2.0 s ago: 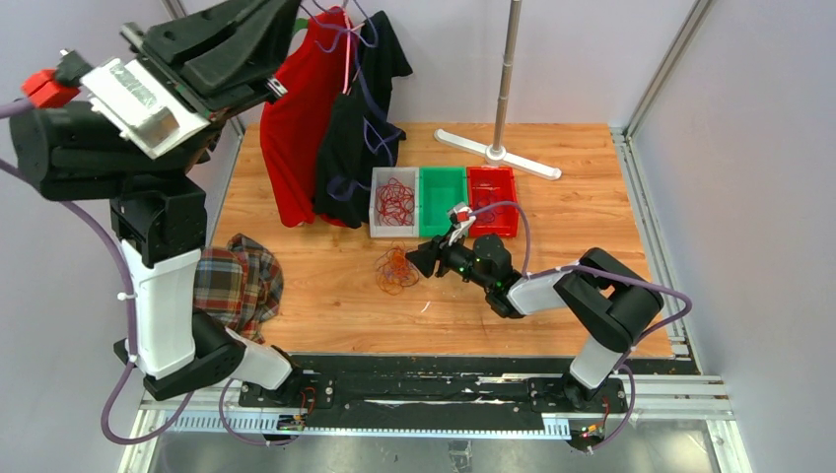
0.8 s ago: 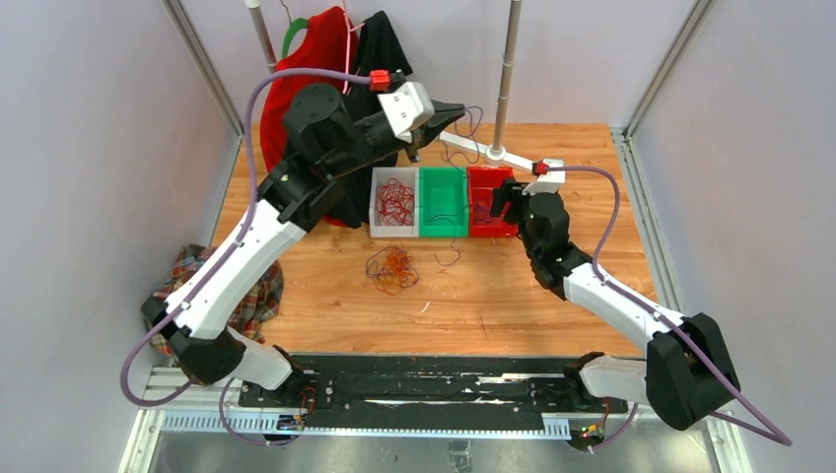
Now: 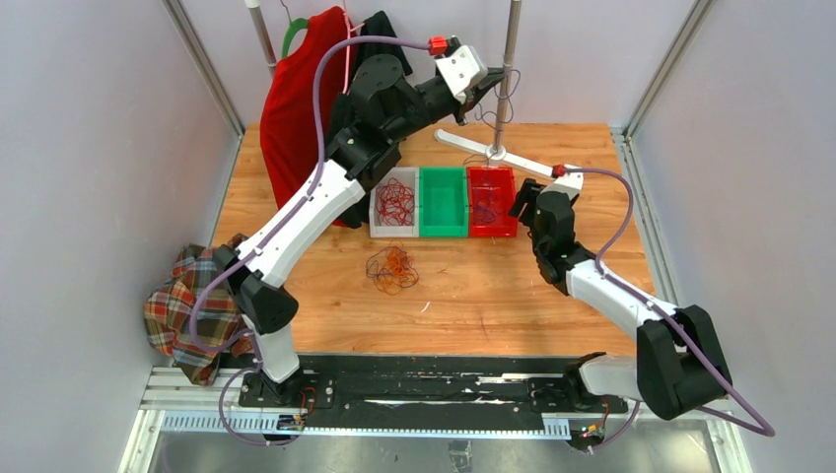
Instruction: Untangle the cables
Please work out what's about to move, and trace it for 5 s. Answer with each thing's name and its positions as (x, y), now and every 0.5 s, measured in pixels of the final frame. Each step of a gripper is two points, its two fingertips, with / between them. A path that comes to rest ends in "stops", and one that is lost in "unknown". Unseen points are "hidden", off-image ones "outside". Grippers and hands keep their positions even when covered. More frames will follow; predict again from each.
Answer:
purple cable: (492, 150) (499, 163) (503, 145) (510, 112) (513, 109) (511, 131) (501, 164) (489, 197) (488, 203) stops
robot's left gripper: (505, 74)/(505, 74) (516, 87)/(516, 87) (518, 74)/(518, 74) (526, 27)/(526, 27) (523, 7)/(523, 7) (531, 51)/(531, 51) (523, 85)/(523, 85) (504, 141)/(504, 141) (503, 170)/(503, 170) (501, 186)/(501, 187) (496, 186)/(504, 215)
robot's right gripper: (520, 193)/(546, 200) (528, 194)/(553, 202) (530, 193)/(554, 202) (532, 193)/(556, 202) (532, 193)/(556, 202) (532, 197)/(555, 206) (534, 200)/(558, 210) (540, 200)/(564, 211) (550, 201)/(573, 213) stops

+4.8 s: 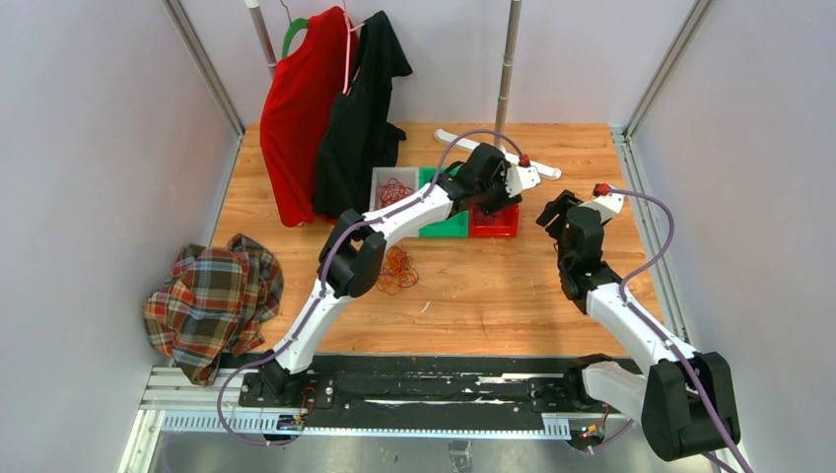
purple cable: (391, 269) (391, 269) (391, 269) (391, 269) (391, 269) (391, 266) (402, 247) (418, 223) (434, 198) (444, 155) (450, 94)
robot's left gripper: (497, 187)/(503, 204) (490, 164)/(500, 199) (374, 203)/(388, 231) (371, 237)/(380, 254) (371, 244)/(382, 256) (381, 252)/(382, 252) (401, 220)/(401, 220) (416, 210)/(416, 210) (432, 174)/(432, 174) (438, 125)/(438, 125) (449, 79)/(449, 79)
robot's right gripper: (551, 203)/(573, 215) (546, 201)/(570, 212) (504, 210)/(526, 216) (481, 221)/(502, 224) (483, 219)/(502, 222) (482, 221)/(500, 223) (436, 216)/(460, 209) (414, 217)/(433, 202) (410, 221)/(425, 208) (415, 246)/(425, 242) (423, 260)/(423, 260)

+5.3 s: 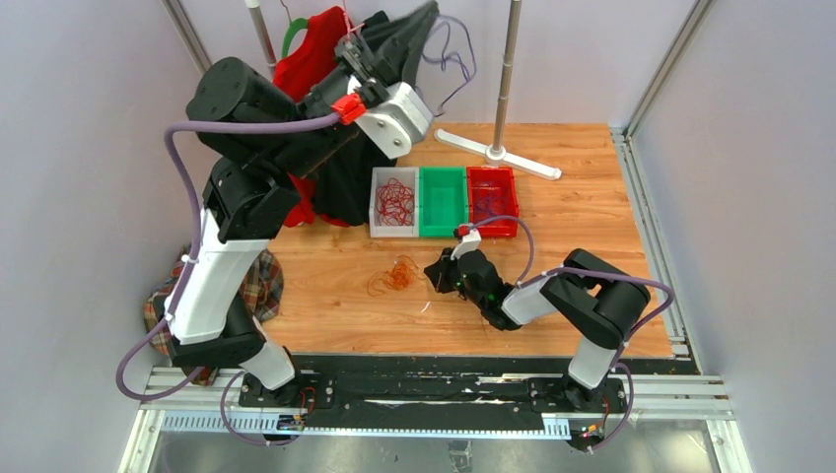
purple cable: (452, 60) (468, 112) (484, 165) (493, 204) (491, 208) hidden hidden (491, 204) stops
robot's left gripper: (438, 5)/(438, 5) (467, 76)/(467, 76) (485, 132)/(485, 132) (510, 150)/(510, 150) (503, 160)/(503, 160) (507, 165)/(507, 165) (496, 191)/(497, 193) (485, 170)/(497, 200) (399, 165)/(416, 198) (388, 243)/(398, 266) (402, 260)/(402, 279)
robot's right gripper: (425, 269)/(426, 269) (418, 261)/(436, 256) (464, 242)/(489, 241) (523, 245)/(545, 254) (547, 245)/(568, 258) (547, 245)/(568, 257) (554, 242)/(574, 254) (553, 232)/(574, 244) (527, 217)/(546, 225) (478, 222)/(496, 224) (479, 231)/(495, 233)

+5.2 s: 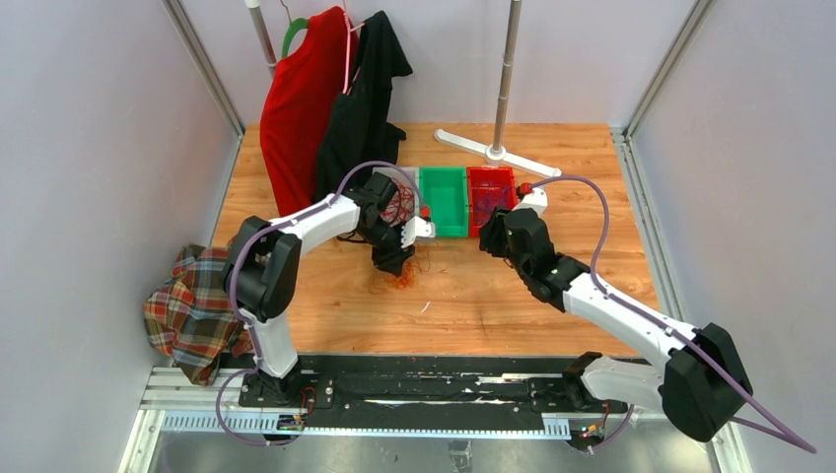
orange cable: (409, 268) (413, 261) (413, 237) (414, 246) (419, 248) (425, 245) (430, 226) (435, 176) (445, 168) (447, 174) (443, 192)
orange cable: (400, 274) (404, 268) (411, 242) (414, 252) (420, 256) (424, 266) (426, 273) hidden (445, 263) stops
orange cable: (400, 274) (404, 268) (411, 242) (414, 252) (420, 256) (424, 268) (426, 276) hidden (445, 263) stops
robot's left gripper: (402, 266)/(401, 275) (407, 255)/(407, 255) (413, 220)/(413, 220) (413, 225)/(413, 225) (414, 230)/(414, 230) (419, 230)/(419, 230) (425, 203)/(425, 203) (418, 134)/(418, 134) (425, 127)/(425, 127) (442, 122)/(442, 122) (444, 135)/(444, 135)
robot's right gripper: (481, 229)/(495, 231) (480, 230)/(495, 232) (435, 230)/(455, 219) (417, 226)/(431, 215) (422, 222)/(439, 212) (418, 223)/(438, 213) (428, 241)/(449, 234) (432, 252)/(453, 247) (443, 234)/(464, 231) (477, 209)/(497, 212) (489, 215)/(510, 219)

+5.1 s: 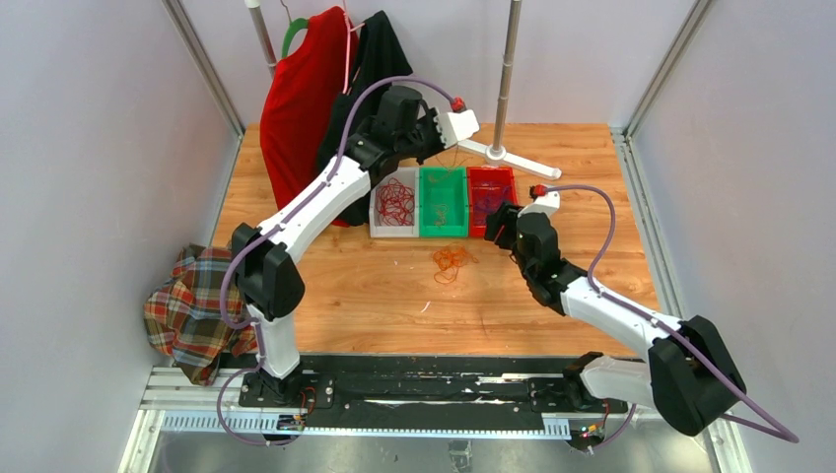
orange cable: (443, 193) (439, 205) stops
orange cable: (449, 263) (449, 263) (449, 263) (449, 263) (449, 263) (448, 262) (445, 261) (432, 255) (422, 253) (423, 242) (431, 218)
orange cable: (449, 263) (449, 263) (449, 263) (449, 263) (449, 263) (448, 262) (445, 261) (432, 257) (422, 255) (423, 244) (430, 221)
robot's left gripper: (442, 137)/(442, 137) (429, 170)/(429, 170) (439, 186)/(439, 186) (442, 167)/(447, 191) (428, 151)/(440, 186) (391, 173)/(404, 208) (394, 185)/(405, 220) (409, 218)/(418, 251) (424, 224)/(437, 241) (428, 226)/(428, 226) (433, 202)/(433, 202)
robot's right gripper: (489, 216)/(510, 220) (495, 220)/(516, 225) (501, 226)/(521, 232) (506, 228)/(524, 233) (482, 233)/(503, 237) (462, 243)/(471, 244) (459, 233)/(460, 233) (432, 216)/(432, 216) (427, 211)/(428, 210) (430, 207)/(431, 206) (441, 212)/(456, 204)

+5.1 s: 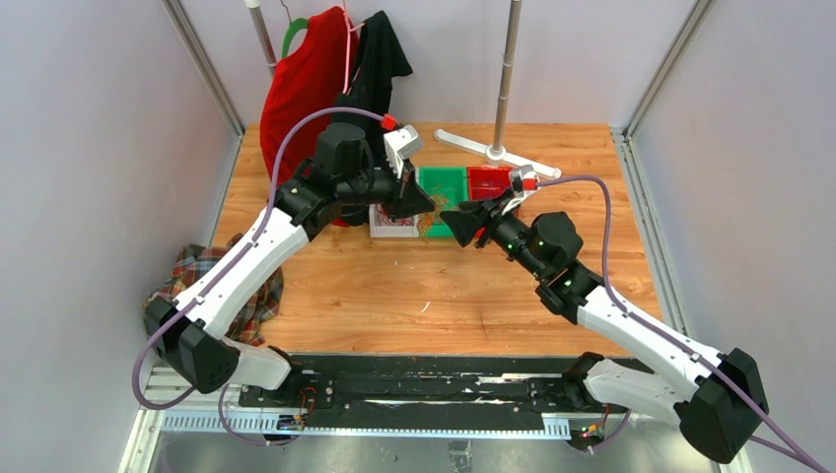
orange cable: (432, 214) (431, 229) (421, 243) (435, 232) (436, 243) (437, 234) (442, 200) (424, 171) (424, 186) (442, 184) (443, 192)
orange cable: (431, 217) (427, 234) (418, 245) (431, 237) (433, 250) (434, 249) (447, 251) (451, 272) stops
robot's left gripper: (435, 206)/(435, 206) (442, 220)/(442, 220) (450, 226)/(450, 226) (446, 212)/(446, 212) (451, 220)/(451, 220) (455, 224)/(455, 224) (469, 170)/(469, 170) (445, 126)/(445, 126) (445, 145)/(445, 145) (457, 146)/(457, 146) (465, 144)/(465, 144)
robot's right gripper: (442, 212)/(458, 203) (439, 210)/(459, 202) (421, 216)/(438, 209) (444, 231)/(461, 224) (439, 220)/(458, 216) (419, 210)/(436, 207) (434, 224)/(446, 226) (439, 240)/(451, 241) (443, 219)/(461, 219) (467, 213)/(486, 216) (483, 220)/(502, 224)

